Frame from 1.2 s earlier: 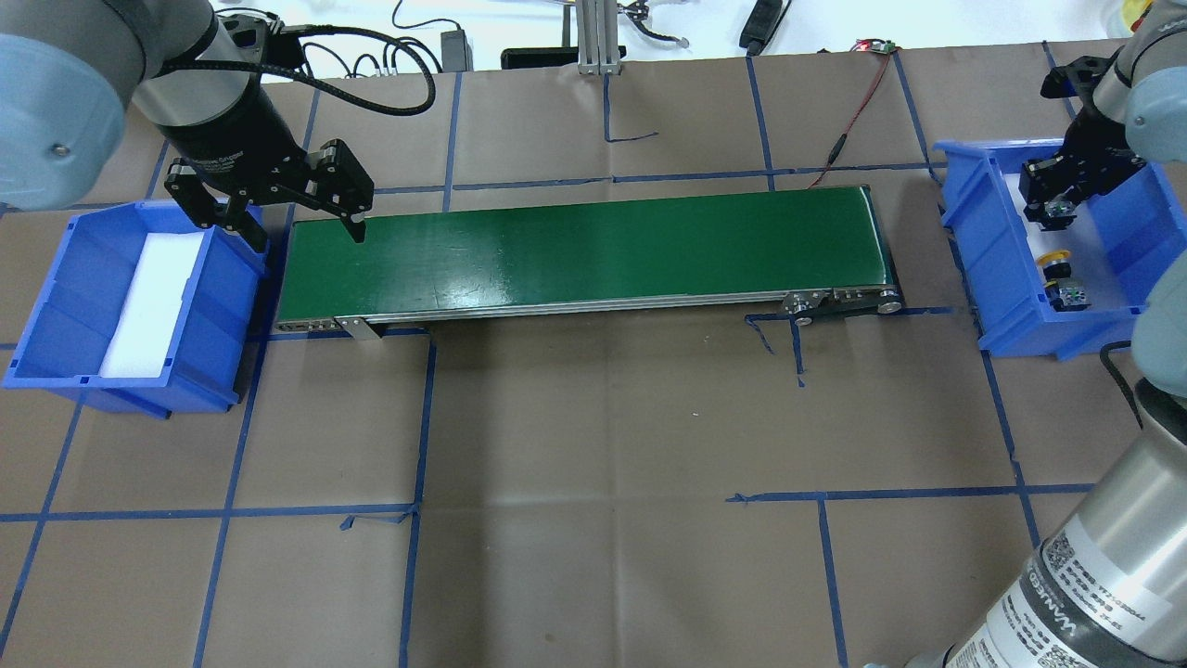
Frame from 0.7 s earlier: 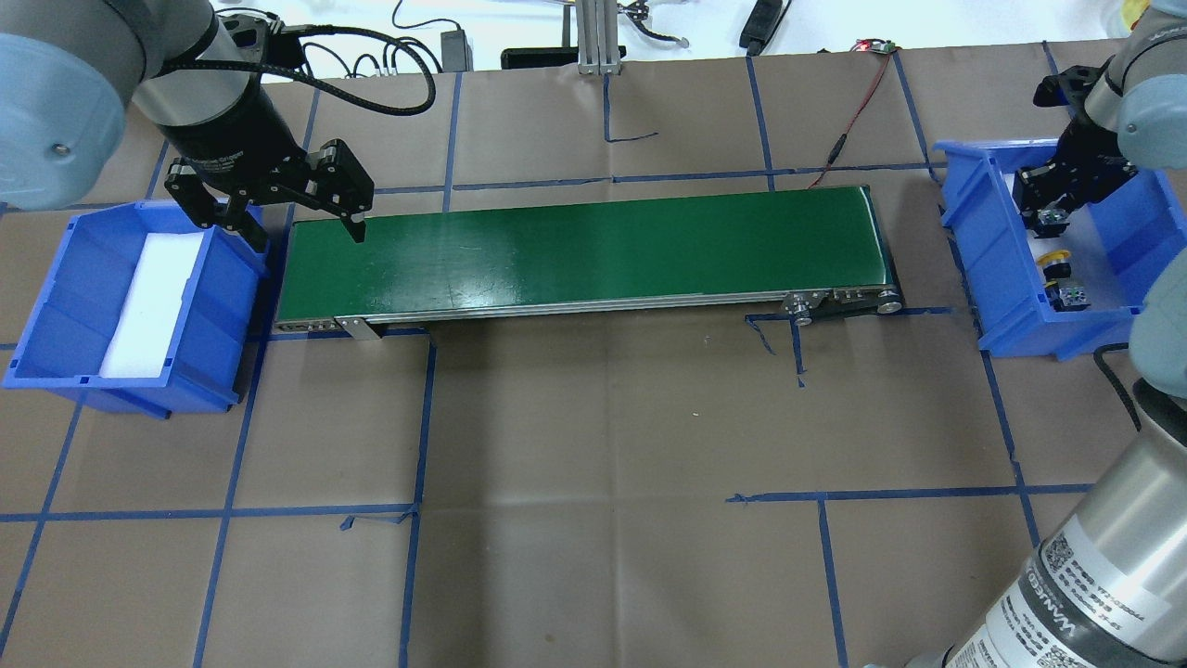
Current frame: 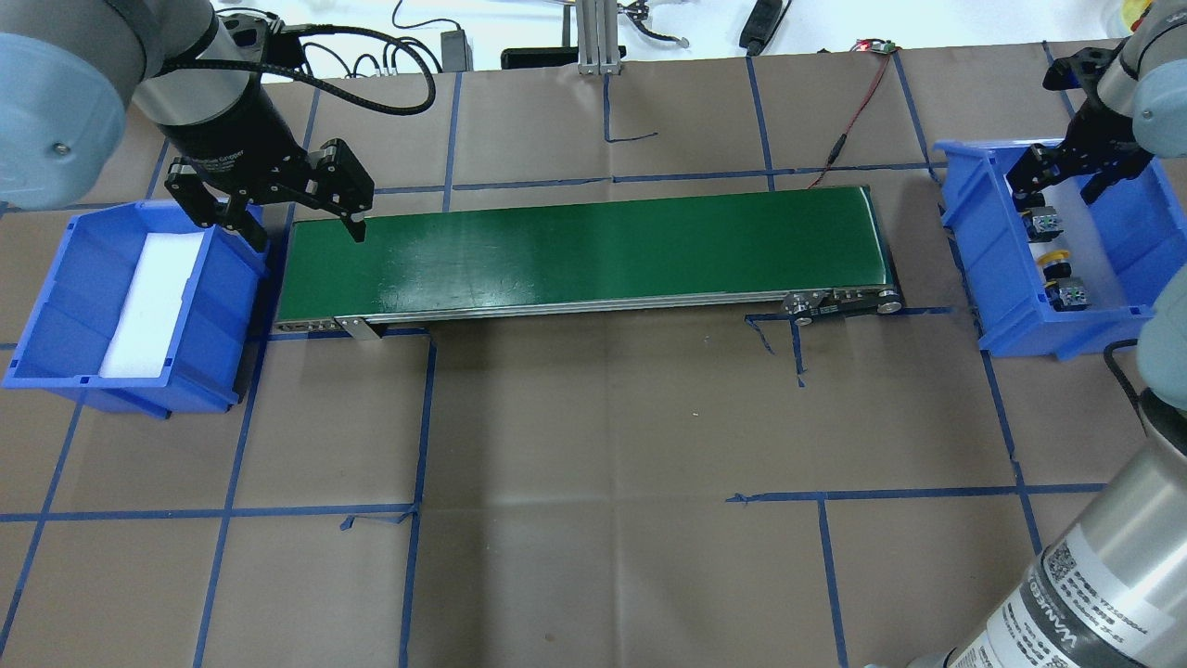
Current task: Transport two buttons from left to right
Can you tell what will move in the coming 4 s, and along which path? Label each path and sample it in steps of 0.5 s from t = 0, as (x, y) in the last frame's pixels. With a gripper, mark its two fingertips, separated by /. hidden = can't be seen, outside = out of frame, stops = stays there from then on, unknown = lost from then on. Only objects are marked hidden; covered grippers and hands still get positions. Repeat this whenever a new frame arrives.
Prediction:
robot's right gripper: (1022, 203)/(1089, 196) (1079, 128)/(1161, 115) (1036, 61)/(1136, 46) (856, 115)/(954, 110) (835, 202)/(939, 201) (839, 250)/(945, 250) (839, 245)/(946, 245) stops

